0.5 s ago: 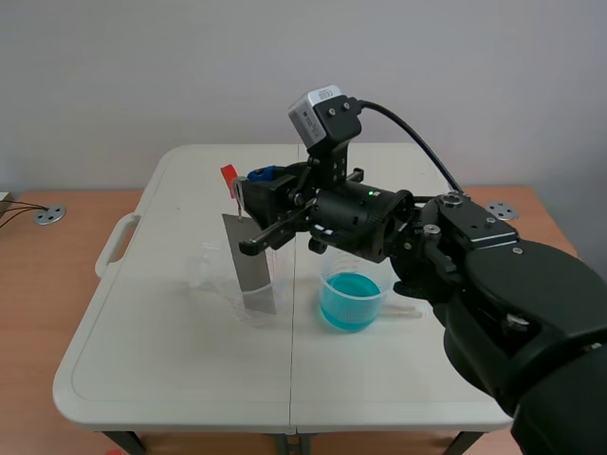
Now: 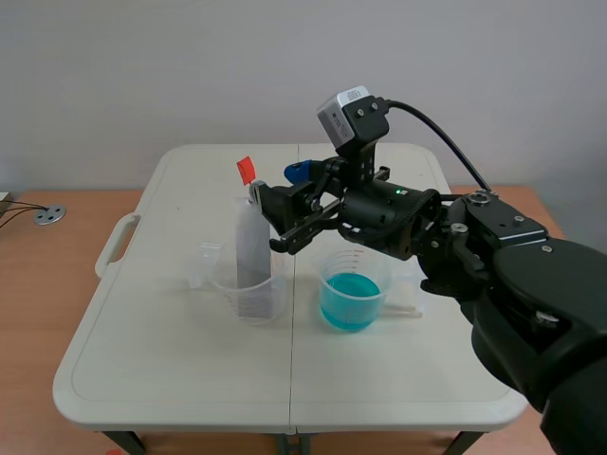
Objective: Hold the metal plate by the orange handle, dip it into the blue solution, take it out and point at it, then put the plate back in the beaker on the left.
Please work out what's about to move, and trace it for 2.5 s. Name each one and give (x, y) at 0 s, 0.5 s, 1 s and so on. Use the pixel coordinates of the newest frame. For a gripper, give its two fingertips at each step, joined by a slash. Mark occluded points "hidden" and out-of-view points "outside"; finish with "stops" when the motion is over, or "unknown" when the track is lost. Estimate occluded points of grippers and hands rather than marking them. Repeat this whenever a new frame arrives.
robot's left gripper: outside outside outside outside/(50, 282) outside/(97, 334) outside/(95, 362)
robot's right gripper: (261, 186)/(291, 173) (303, 161)/(370, 129) (399, 198)/(472, 160) (434, 250)/(517, 205) (464, 312)/(553, 264) (465, 318)/(554, 269)

